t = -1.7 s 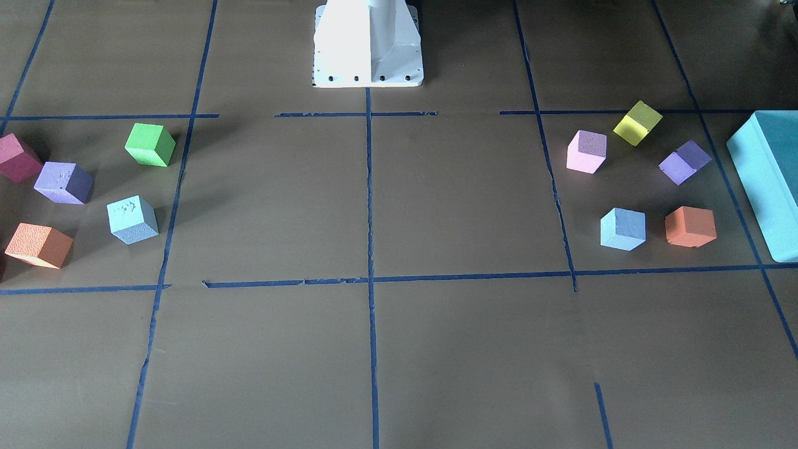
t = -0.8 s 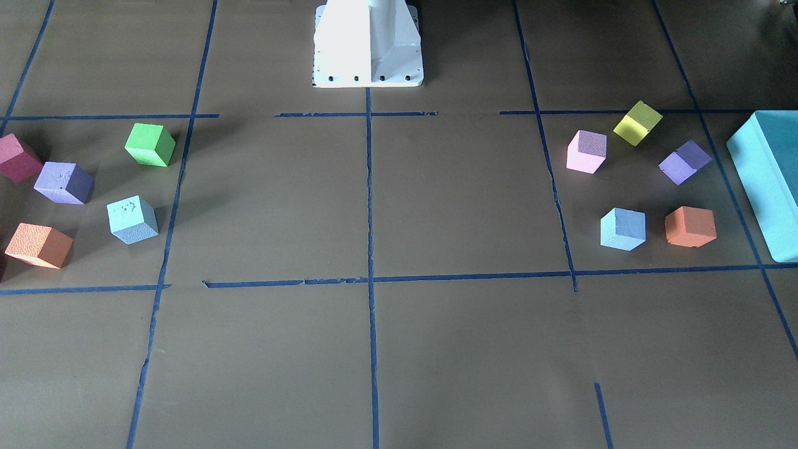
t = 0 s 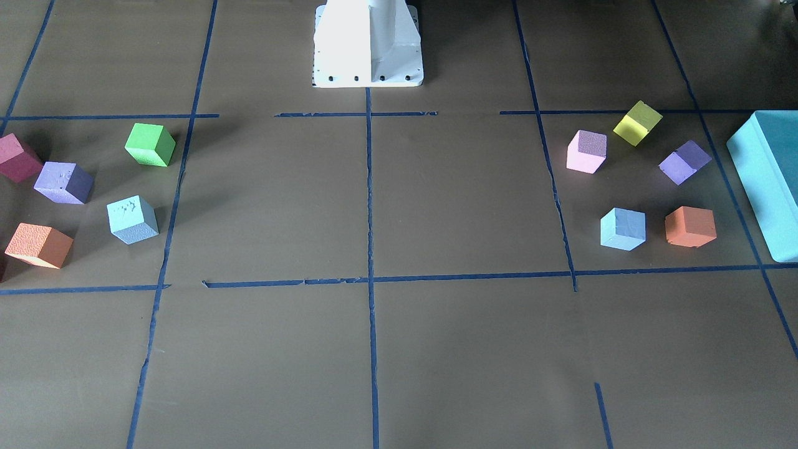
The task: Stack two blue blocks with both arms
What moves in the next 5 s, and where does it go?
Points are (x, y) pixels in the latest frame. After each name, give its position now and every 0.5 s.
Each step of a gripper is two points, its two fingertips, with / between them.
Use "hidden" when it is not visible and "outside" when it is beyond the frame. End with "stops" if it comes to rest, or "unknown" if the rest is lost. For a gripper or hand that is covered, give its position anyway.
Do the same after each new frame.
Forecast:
light blue foam block: (132, 220) (132, 220) (132, 220) (132, 220) (132, 220) (133, 220) (135, 220) (140, 217) (147, 215) (250, 208) (361, 201)
robot's right gripper: outside outside (32, 183)/outside (118, 194)/(65, 208) (139, 201)/(89, 214) (154, 211)/(107, 223) (162, 217)/(117, 229) (155, 217)/(126, 225) (200, 210)/(170, 219) (310, 211)/(280, 214) (378, 208)/(350, 207)

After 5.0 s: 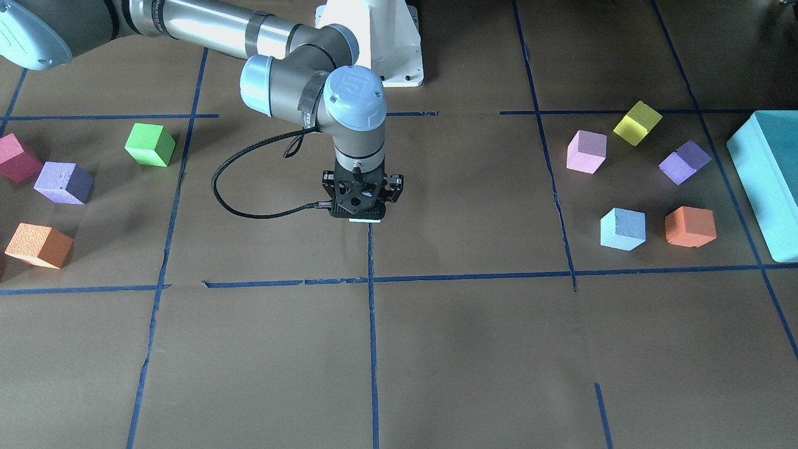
light blue foam block: (365, 201) (370, 204) (374, 208) stops
robot's left gripper: outside outside outside outside outside (777, 160)/(728, 149) (671, 190)/(624, 177) (651, 224)/(606, 212) (655, 230)/(611, 220) (654, 232)/(610, 223) (645, 232)/(602, 222)
robot's right gripper: (378, 208)/(351, 207) (388, 216)/(362, 214) (390, 217)/(363, 215) (394, 216)/(352, 214) (395, 214)/(351, 213) (370, 209)/(321, 206) (284, 201)/(229, 201) (192, 188)/(131, 193) (155, 192)/(92, 198) (149, 194)/(86, 199) (142, 195)/(77, 200)

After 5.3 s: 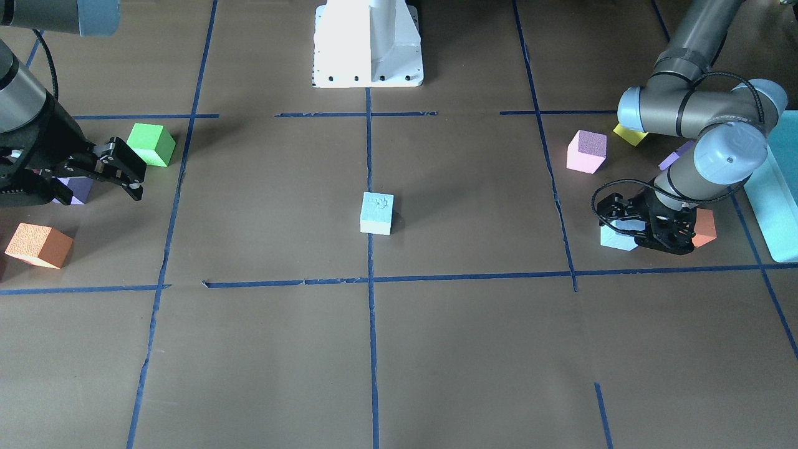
light blue foam block: (622, 229) (599, 219) (577, 209) (544, 197) (475, 182) hidden hidden hidden hidden hidden hidden
robot's left gripper: (643, 234)/(602, 224) (634, 233)/(603, 227) (621, 212)/(592, 207) (550, 195)/(519, 193) (459, 172)/(427, 170) (406, 180)/(374, 178) (395, 189)/(366, 186) (393, 193)/(364, 190) (392, 199)/(363, 196) stops
robot's right gripper: (138, 195)/(73, 200) (133, 196)/(68, 200) (123, 191)/(57, 196) (35, 182)/outside outside outside stops

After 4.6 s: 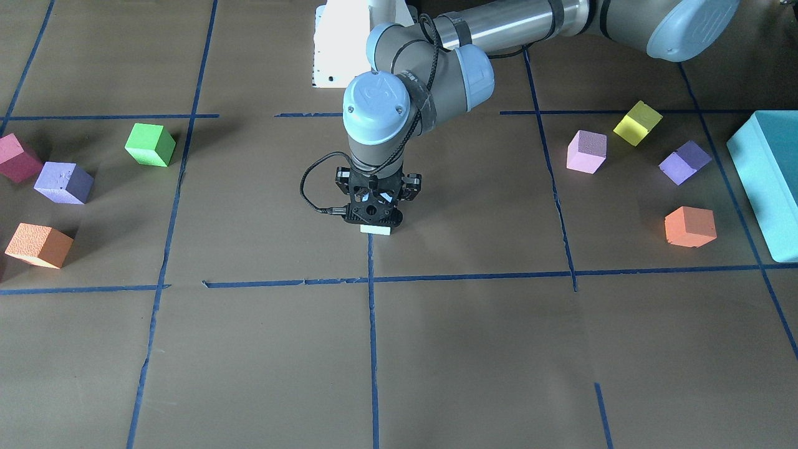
robot's left gripper: (393, 202)/(364, 199) (393, 202)/(364, 199) (395, 202)/(359, 198) (400, 201)/(353, 196) (405, 195)/(356, 191) (480, 171)/(429, 165) (635, 172)/(581, 163) (794, 160)/(737, 151) outside outside outside

